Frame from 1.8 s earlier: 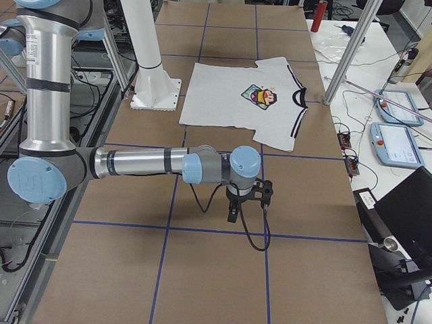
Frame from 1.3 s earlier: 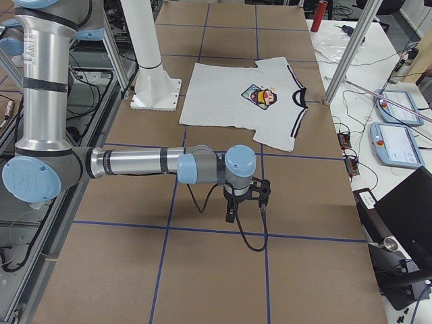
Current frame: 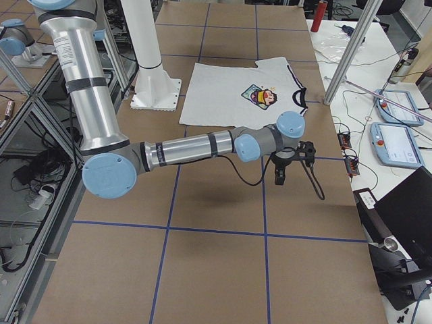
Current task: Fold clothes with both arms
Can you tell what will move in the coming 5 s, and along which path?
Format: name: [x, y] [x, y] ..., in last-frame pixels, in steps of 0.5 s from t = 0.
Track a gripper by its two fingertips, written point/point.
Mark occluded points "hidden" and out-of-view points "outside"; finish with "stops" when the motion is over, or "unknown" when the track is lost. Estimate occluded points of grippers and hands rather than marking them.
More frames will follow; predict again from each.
robot's left gripper: outside outside outside outside outside outside outside outside outside outside [256, 4]/[254, 8]
robot's right gripper: [278, 161]/[278, 181] [291, 143]/[290, 161] [298, 135]/[294, 150] [297, 137]/[294, 151] [294, 143]/[292, 153] [293, 149]/[293, 150] [294, 139]/[294, 139] [291, 116]/[291, 116] [295, 114]/[295, 114] [290, 107]/[287, 114] [291, 103]/[285, 117]

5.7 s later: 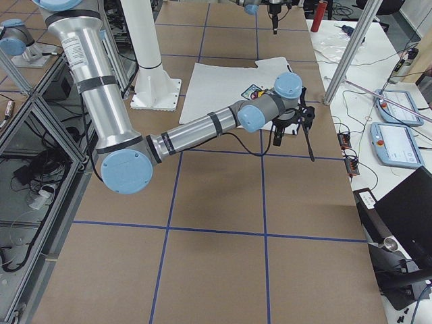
robot's left gripper: [274, 31]/[274, 35] [281, 45]/[283, 49] [281, 54]/[282, 58] [281, 59]/[282, 61] [282, 61]/[282, 61] [286, 63]/[286, 63] [285, 76]/[285, 76] [291, 76]/[291, 76] [283, 74]/[286, 76] [261, 66]/[263, 67] [245, 56]/[247, 56]
robot's right gripper: [282, 124]/[277, 143] [279, 135]/[275, 154] [278, 137]/[275, 157] [279, 139]/[275, 158] [279, 139]/[275, 159] [279, 140]/[275, 160] [279, 144]/[275, 163] [280, 146]/[276, 165] [280, 136]/[275, 155] [258, 112]/[249, 127] [220, 108]/[210, 120]

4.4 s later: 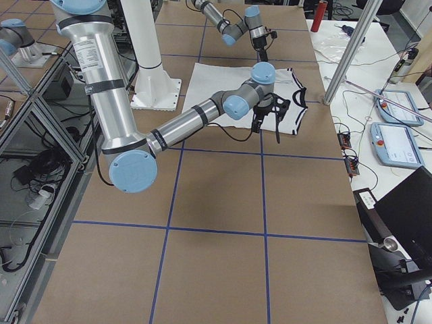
robot's left gripper: [265, 69]/[267, 70] [248, 58]/[249, 58] [240, 51]/[241, 50] [240, 51]/[241, 50] [239, 51]/[241, 50] [239, 50]/[240, 50] [239, 50]/[240, 50] [238, 50]/[240, 50] [221, 55]/[224, 55] [209, 56]/[212, 57] [199, 60]/[202, 63]
robot's right gripper: [265, 116]/[257, 131] [227, 108]/[217, 120] [198, 109]/[187, 120] [187, 112]/[176, 122] [186, 115]/[176, 124] [186, 117]/[176, 126] [185, 119]/[179, 124] [183, 120]/[183, 120] [183, 116]/[183, 116] stops

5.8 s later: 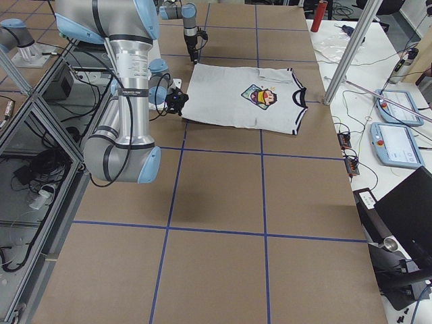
white printed t-shirt: [243, 98] [243, 98] [243, 97] [242, 97] [238, 98] [235, 98] [239, 99] [247, 99] [254, 100] [259, 100] [261, 101]
robot's left gripper: [193, 63]/[195, 66] [193, 64]/[195, 67] [196, 65]/[196, 65] [194, 61]/[194, 61] [190, 57]/[190, 57] [189, 55]/[189, 55] [197, 53]/[197, 53] [229, 59]/[229, 59] [250, 59]/[250, 59] [263, 64]/[263, 64] [272, 62]/[272, 62]
robot's right gripper: [181, 115]/[180, 116] [181, 115]/[181, 115] [181, 114]/[181, 115] [180, 112]/[180, 113] [173, 116]/[173, 116] [170, 114]/[170, 115] [190, 110]/[190, 110] [221, 111]/[221, 111] [254, 112]/[254, 112] [278, 117]/[277, 117] [285, 124]/[285, 124]

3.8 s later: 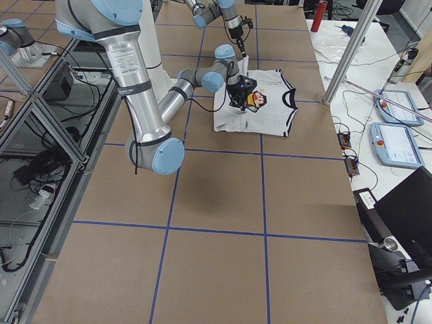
white printed t-shirt: [252, 100] [257, 100] [261, 101] [262, 102] [262, 102] [262, 102] [263, 102] [263, 102] [263, 102] [263, 102] [259, 103]
robot's left gripper: [245, 58]/[245, 58] [259, 63]/[259, 63] [270, 63]/[270, 63] [275, 63]/[275, 63] [276, 64]/[276, 64] [279, 62]/[280, 63] [280, 59]/[281, 62] stops
robot's right gripper: [244, 110]/[243, 111] [271, 115]/[271, 115] [284, 122]/[284, 122] [286, 126]/[286, 126] [286, 126]/[286, 126] [286, 124]/[285, 126] [270, 118]/[265, 125] [249, 121]/[241, 129] [240, 124]/[230, 132] [237, 128]/[230, 133] [233, 127]/[232, 127]

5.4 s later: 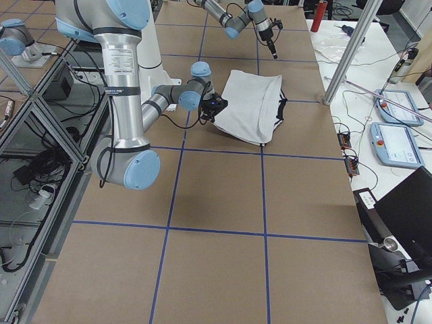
white printed t-shirt: [251, 106] [239, 109] [226, 112] [213, 115] [212, 115] [212, 115] [214, 114] [220, 109] [229, 104] [243, 99] [252, 96]
robot's left gripper: [274, 57]/[276, 60] [263, 56]/[264, 58] [241, 61]/[244, 62] [218, 71]/[221, 73] [214, 75]/[217, 78] [217, 77]/[220, 80] [218, 79]/[220, 80] [227, 76]/[227, 76] [257, 69]/[257, 69] [288, 71]/[288, 71] [282, 66]/[285, 68]
robot's right gripper: [212, 122]/[211, 122] [171, 115]/[170, 115] [179, 111]/[171, 117] [224, 109]/[212, 120] [231, 110]/[219, 121] [231, 110]/[219, 121] [231, 109]/[219, 120] [231, 108]/[219, 119] [231, 106]/[219, 117] [231, 103]/[219, 115] [227, 97]/[216, 109]

